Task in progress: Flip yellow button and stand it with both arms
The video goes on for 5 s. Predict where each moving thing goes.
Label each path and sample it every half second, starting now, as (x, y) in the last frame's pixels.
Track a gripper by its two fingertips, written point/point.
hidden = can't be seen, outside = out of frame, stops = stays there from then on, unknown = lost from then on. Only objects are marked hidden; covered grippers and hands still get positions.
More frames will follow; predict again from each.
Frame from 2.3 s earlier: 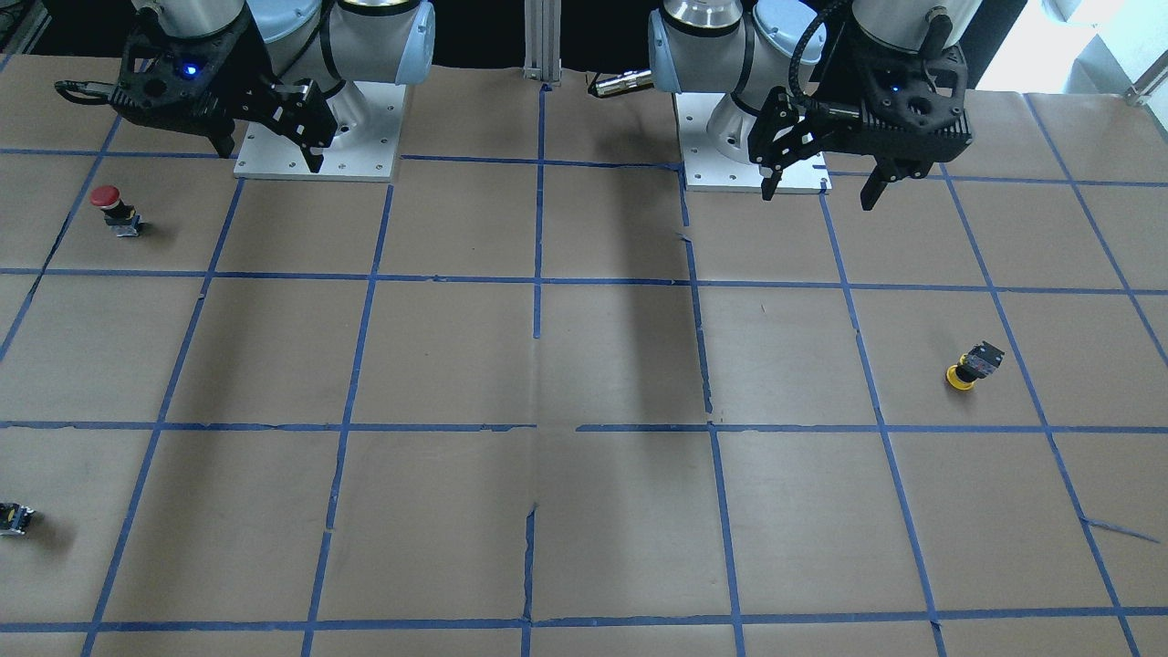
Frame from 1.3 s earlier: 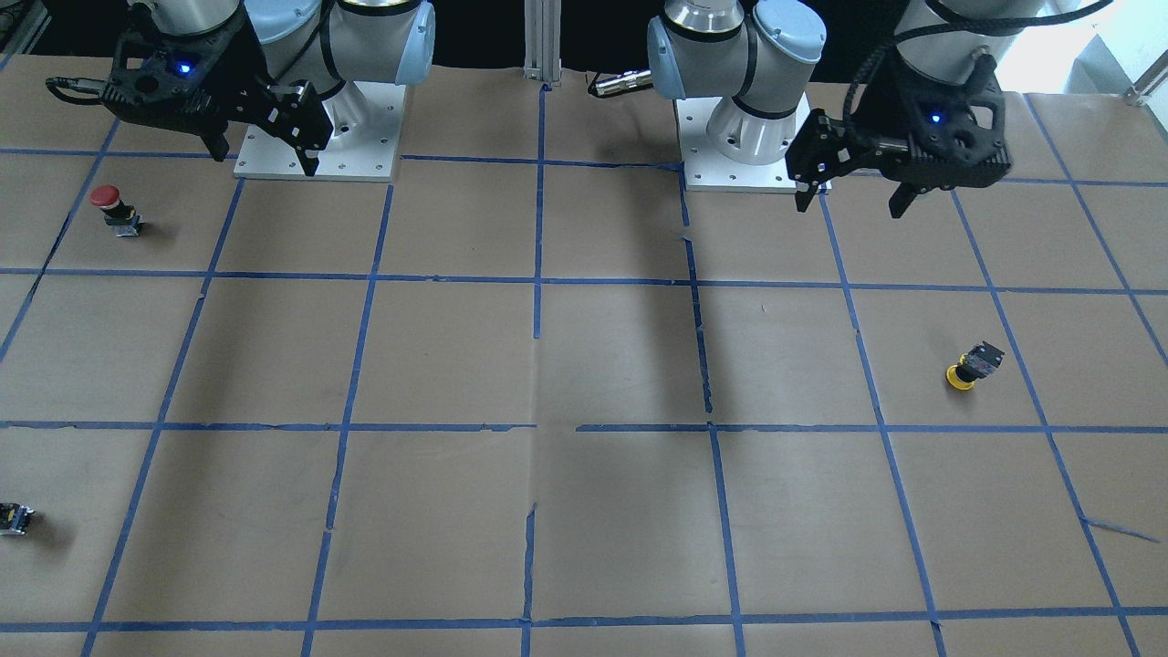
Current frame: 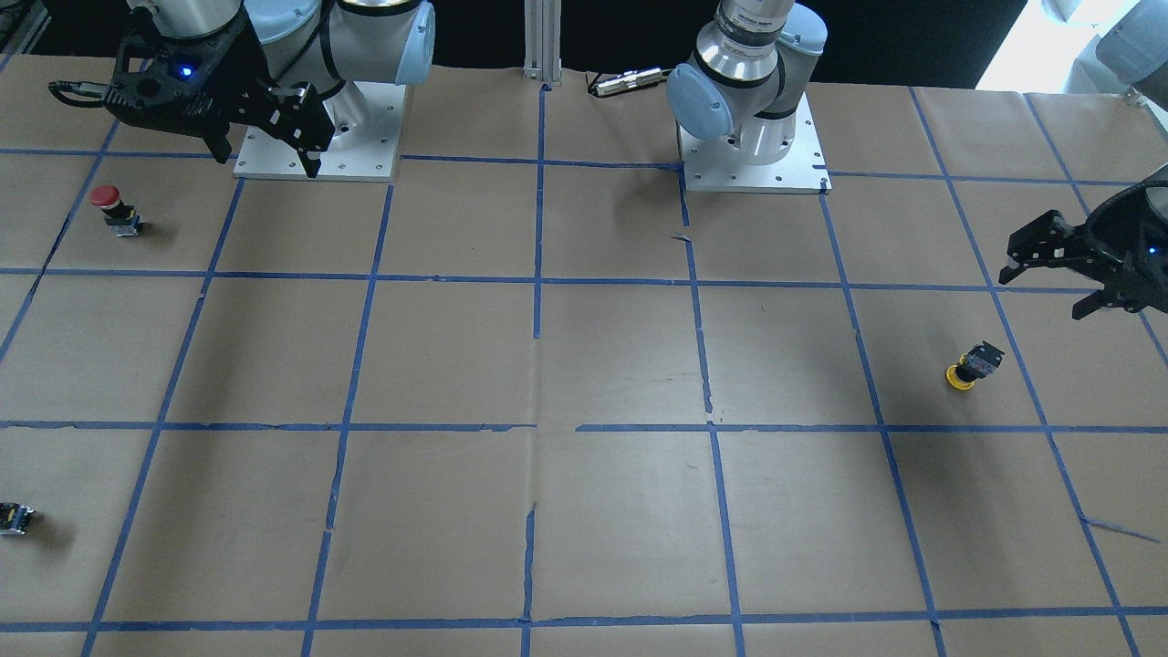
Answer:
yellow push button: (975, 367) (975, 367) (975, 367) (975, 367) (975, 367) (975, 367) (975, 367) (976, 367) (939, 363) (837, 336) (698, 285)
robot's left gripper: (1068, 314)/(1001, 282) (1057, 355)/(993, 319) (1038, 370)/(977, 331) (1021, 375)/(963, 339) (1004, 371)/(947, 338) (1004, 377)/(950, 347) (1004, 379)/(955, 353) (993, 375)/(967, 360) (971, 371)/(945, 355) (852, 355)/(830, 336) (709, 311)/(692, 285)
robot's right gripper: (312, 171)/(231, 158) (312, 172)/(230, 159) (312, 171)/(230, 158) (311, 171)/(229, 158) (312, 172)/(231, 159) (312, 171)/(231, 158) (312, 172)/(231, 159) (308, 176)/(226, 163) (309, 178)/(230, 161) (336, 183)/(269, 161) (373, 192)/(332, 163)

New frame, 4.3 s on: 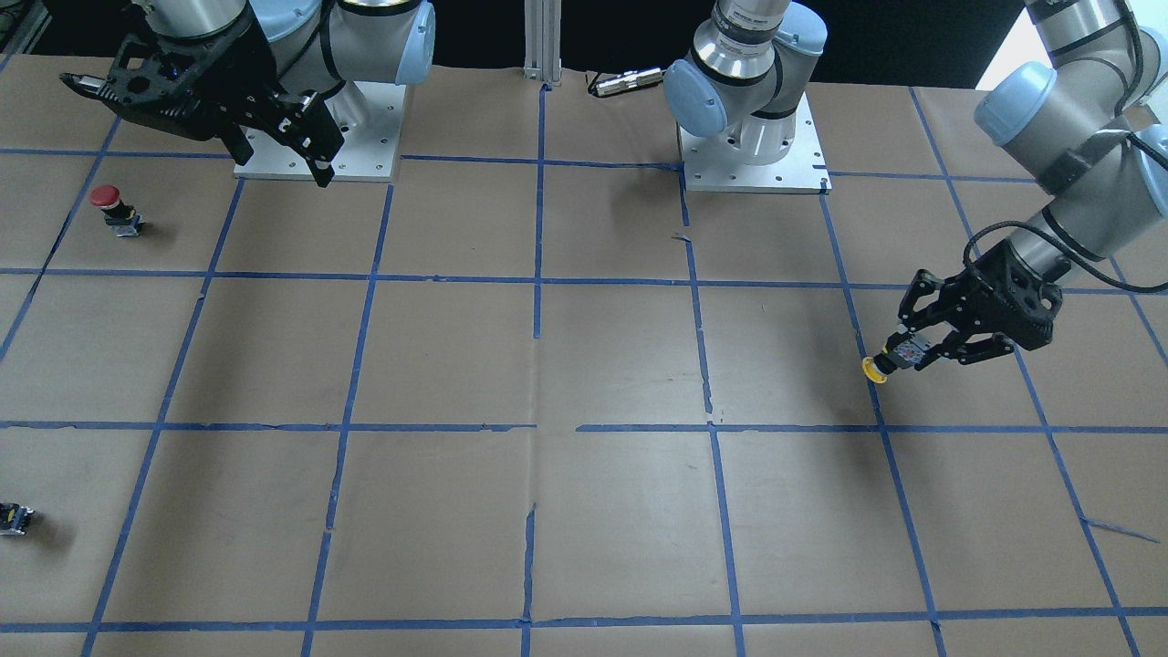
yellow push button: (894, 358) (755, 306) (624, 252) (549, 180) (542, 162) (535, 144) (531, 133) (531, 133) (531, 133) (518, 144) (505, 155)
robot's left gripper: (909, 365)/(886, 347) (765, 337)/(746, 314) (635, 257)/(623, 226) (563, 189)/(557, 151) (544, 157)/(543, 115) (543, 154)/(544, 112) (543, 151)/(545, 109) (543, 152)/(545, 110) (543, 153)/(545, 111) (543, 156)/(545, 114) (550, 173)/(553, 97)
robot's right gripper: (324, 180)/(252, 160) (360, 187)/(305, 162) (383, 188)/(358, 158) (410, 154)/(403, 130) (424, 139)/(426, 117) (474, 155)/(467, 132) (496, 152)/(490, 128) (499, 147)/(495, 124) (506, 151)/(503, 135) stops

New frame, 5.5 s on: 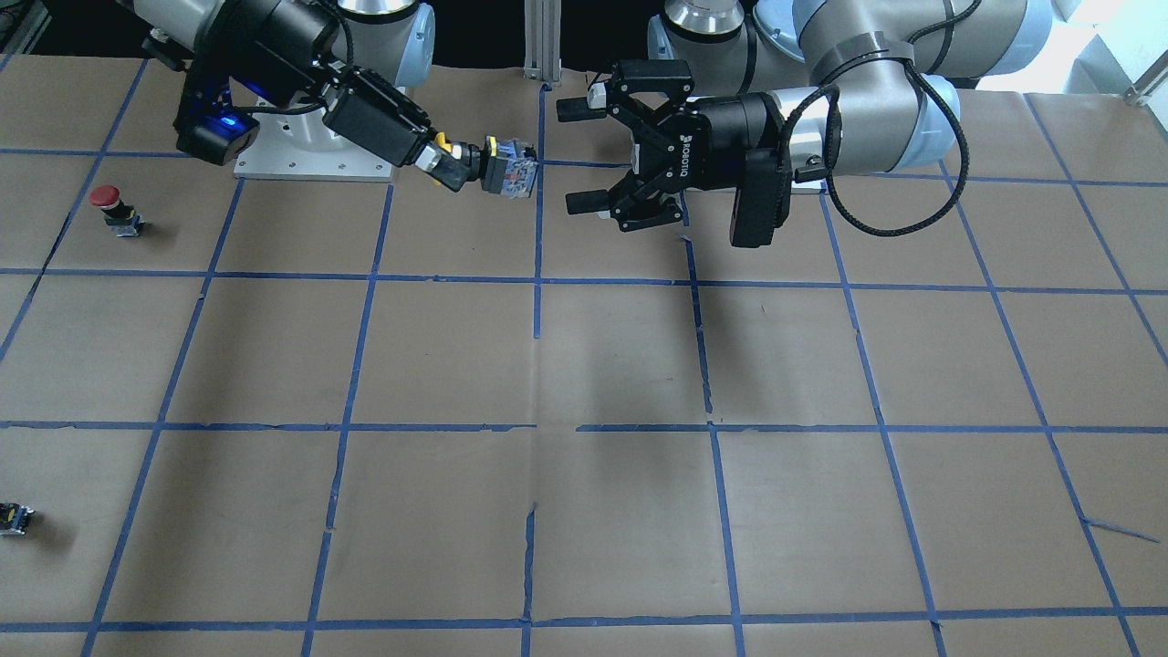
yellow push button: (491, 166) (386, 213) (282, 260) (200, 263) (108, 264) (65, 272) (51, 294) (36, 316) (40, 326) (50, 331) (60, 334)
robot's left gripper: (565, 199)/(557, 115) (630, 248)/(584, 192) (733, 270)/(665, 246) (831, 242)/(745, 233) (862, 234)/(773, 222) (893, 232)/(803, 222) (896, 236)/(806, 226) (895, 237)/(806, 230) (875, 238)/(786, 229) (852, 233)/(761, 220) (870, 223)/(779, 215)
robot's right gripper: (459, 180)/(459, 169) (350, 244)/(350, 233) (266, 273)/(255, 262) (221, 265)/(193, 263) (130, 262)/(97, 272) (73, 266)/(41, 283) (52, 289)/(22, 309) (55, 303)/(27, 323) (51, 318)/(25, 339) (67, 315)/(44, 337) (74, 319)/(52, 342)

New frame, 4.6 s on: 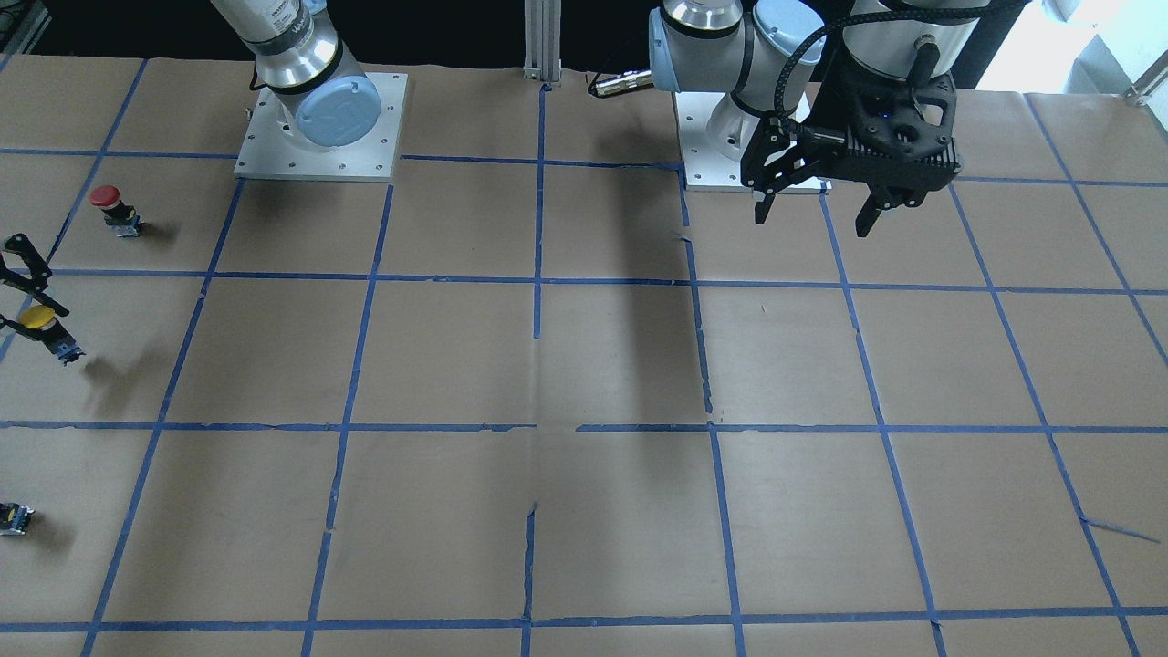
robot's right gripper: (68, 315)/(45, 338) (75, 320)/(53, 342) (82, 317)/(55, 346) (81, 298)/(29, 350) (36, 274)/outside (36, 241)/outside (141, 218)/(70, 213) (229, 193)/(158, 173) (289, 144)/(211, 124) (328, 166)/(251, 146) (312, 170)/(234, 147)

